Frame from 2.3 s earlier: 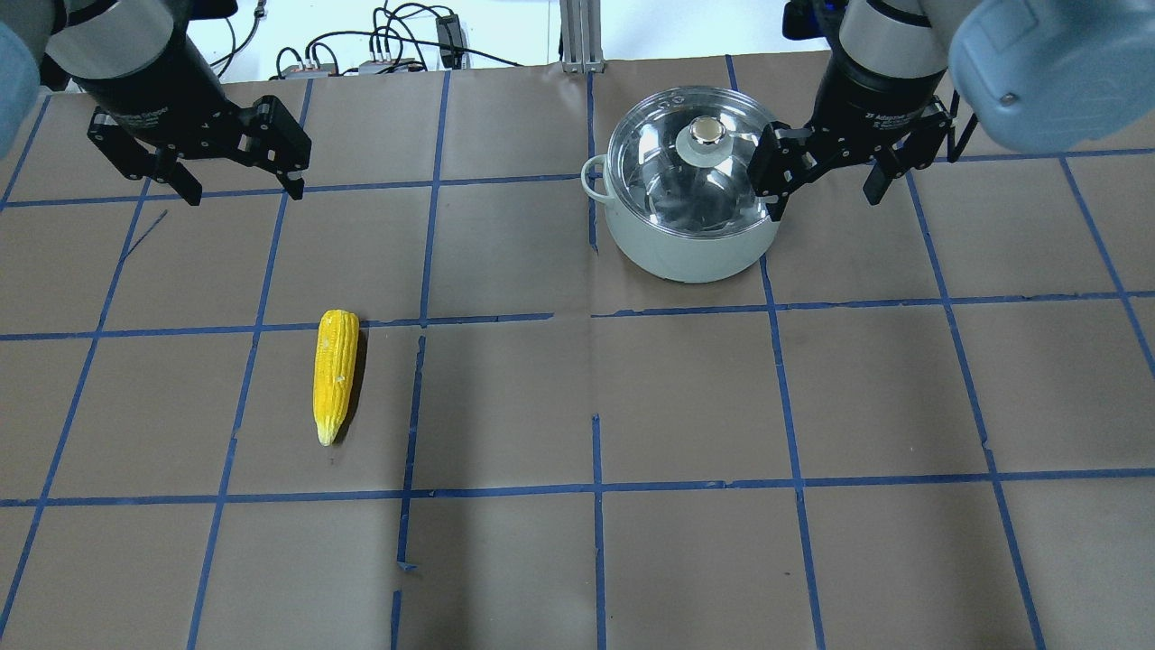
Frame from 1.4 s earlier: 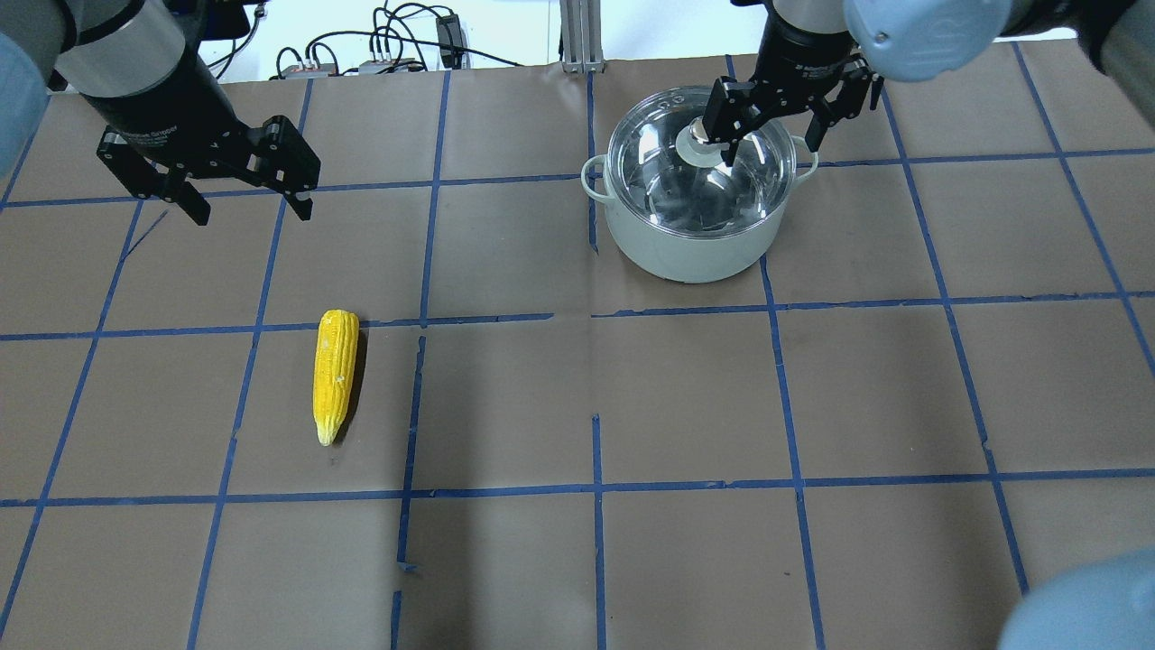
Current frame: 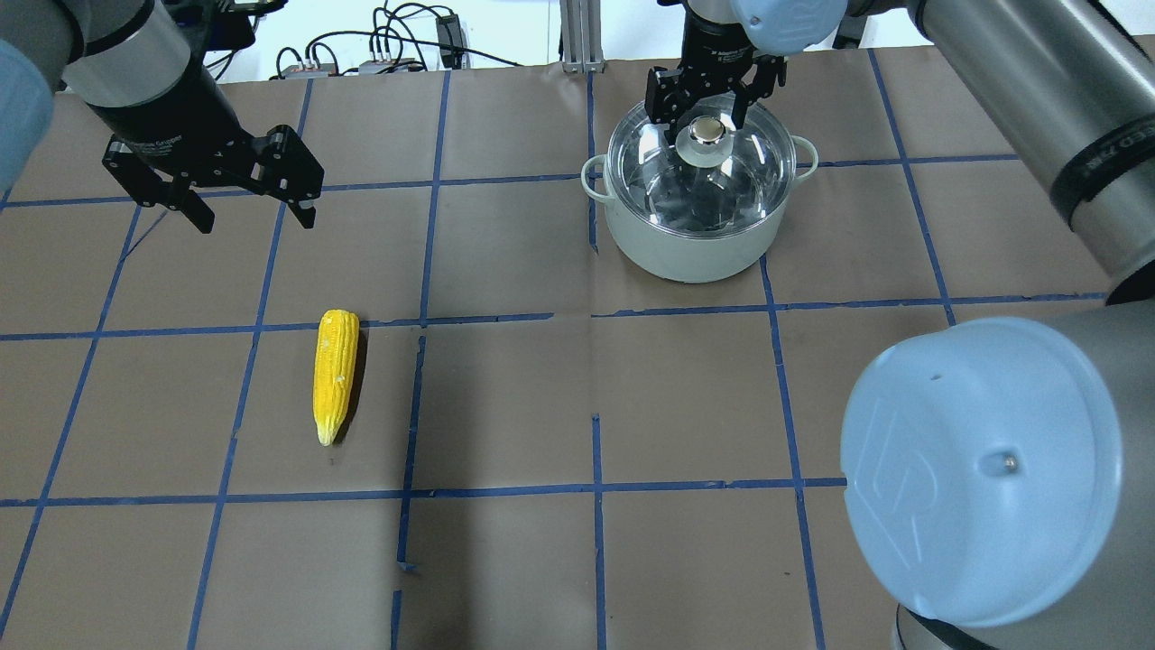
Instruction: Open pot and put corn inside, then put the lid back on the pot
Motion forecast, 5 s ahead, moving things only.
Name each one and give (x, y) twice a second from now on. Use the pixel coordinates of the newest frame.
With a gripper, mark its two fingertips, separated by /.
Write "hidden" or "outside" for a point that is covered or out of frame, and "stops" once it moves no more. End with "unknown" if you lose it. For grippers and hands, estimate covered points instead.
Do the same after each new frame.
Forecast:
glass pot lid: (698, 162) (698, 162) (729, 154) (780, 152) (818, 173) (821, 182) (818, 184) (822, 202) (827, 227) (830, 236) (835, 241)
yellow corn cob: (336, 376) (336, 376) (336, 376) (336, 376) (336, 376) (336, 376) (336, 376) (337, 370) (357, 343) (454, 247) (551, 185)
robot's left gripper: (214, 225)/(307, 221) (215, 225)/(308, 221) (214, 224)/(308, 220) (214, 226)/(308, 222) (230, 257)/(316, 256) (273, 309)/(342, 308) (300, 333)/(359, 336) (311, 343)/(353, 345) (344, 298)/(373, 299) (430, 206)/(452, 206) (547, 126)/(566, 123)
robot's right gripper: (670, 142)/(732, 129) (679, 149)/(722, 139) (699, 138)/(736, 129) (771, 125)/(814, 116) (802, 145)/(848, 135) (801, 160)/(848, 150) (799, 161)/(845, 151) (802, 168)/(848, 159) (810, 216)/(857, 205) stops

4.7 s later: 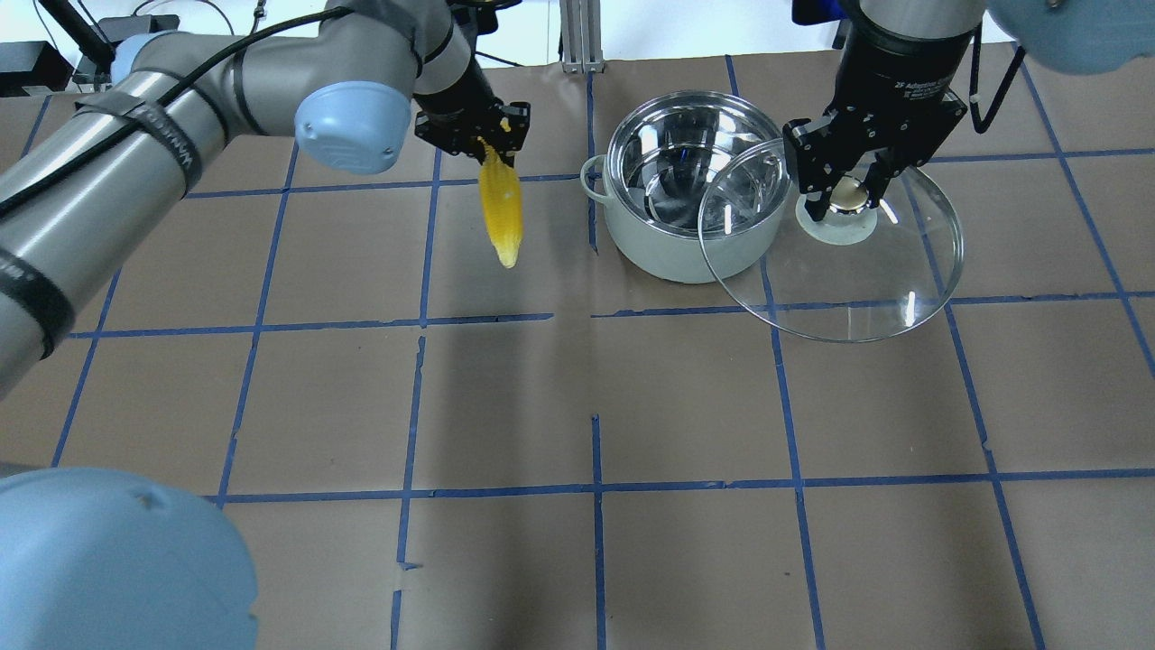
glass pot lid: (832, 240) (837, 241) (842, 242) (846, 242) (835, 220) (775, 163) (733, 147) (711, 153) (702, 157) stops
yellow corn cob: (500, 200) (598, 171) (667, 159) (690, 173) stops
robot's left gripper: (486, 163)/(506, 162) (593, 107)/(612, 104) (649, 122)/(667, 119) (616, 125)/(678, 117) (502, 102)/(571, 98) (346, 135)/(424, 133) (238, 183)/(331, 184) (222, 178)/(316, 179) (206, 179)/(300, 178) stops
robot's right gripper: (813, 217)/(860, 206) (816, 218)/(863, 207) (823, 221)/(871, 210) (829, 223)/(877, 211) (817, 200)/(864, 189) (751, 137)/(792, 126) (692, 114)/(728, 103) (686, 130)/(721, 119) (686, 137)/(721, 127) stops

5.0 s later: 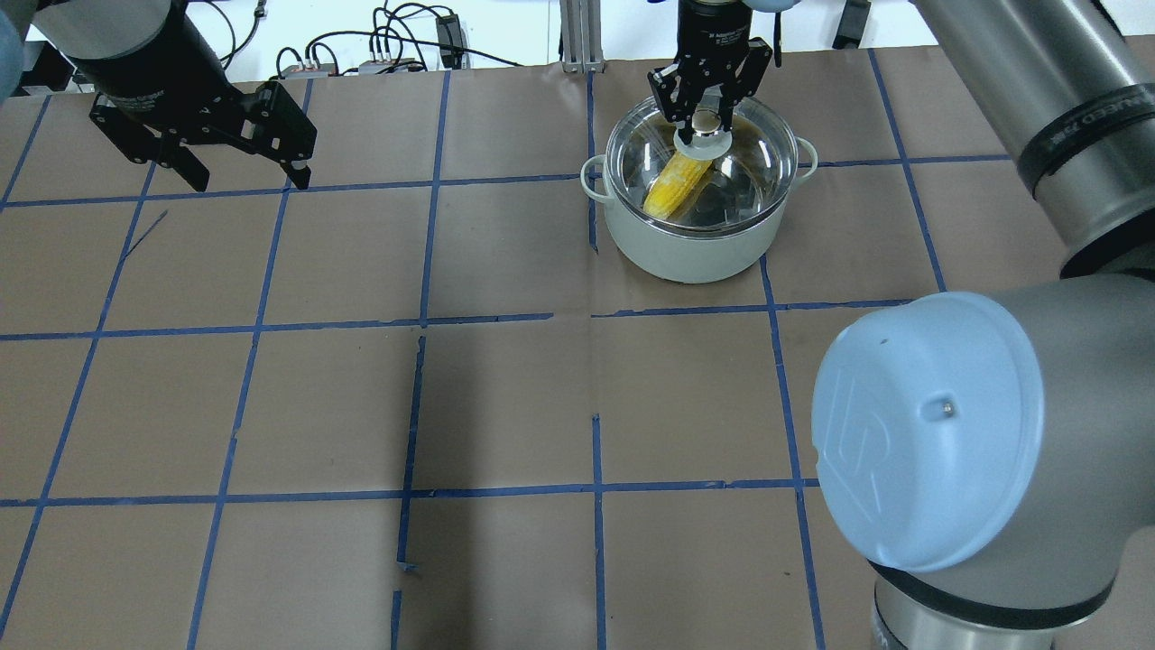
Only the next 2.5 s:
robot's right gripper: (685, 142)/(720, 132) (685, 142)/(719, 131) (680, 138)/(721, 126) (695, 130)/(740, 116) (746, 161)/(798, 146) (758, 222)/(821, 204)

